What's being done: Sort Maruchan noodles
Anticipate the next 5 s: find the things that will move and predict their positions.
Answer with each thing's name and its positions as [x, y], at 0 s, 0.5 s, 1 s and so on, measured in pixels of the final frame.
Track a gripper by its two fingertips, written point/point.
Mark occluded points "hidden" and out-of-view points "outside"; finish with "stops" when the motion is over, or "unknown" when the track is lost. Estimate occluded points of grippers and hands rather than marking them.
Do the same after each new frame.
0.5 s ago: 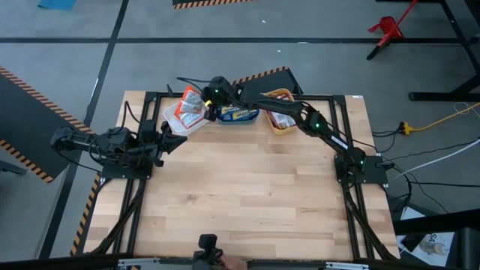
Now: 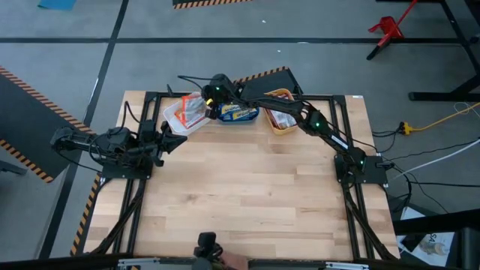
robot's left gripper: [186, 138]/[186, 138] [186, 138]/[186, 138] [185, 134]/[185, 134] [183, 130]/[183, 130] [162, 133]/[162, 133] [170, 140]/[170, 140] [174, 150]/[174, 150] [178, 151]/[178, 151] [183, 155]/[183, 155] [181, 153]/[181, 153] [187, 151]/[187, 151]
robot's right gripper: [202, 98]/[203, 96] [200, 97]/[203, 89] [211, 76]/[214, 65] [278, 77]/[279, 64] [302, 104]/[301, 93] [297, 130]/[297, 122] [295, 141]/[295, 135] [294, 158]/[292, 150] [297, 157]/[295, 147] [310, 151]/[308, 141] [301, 159]/[300, 149]

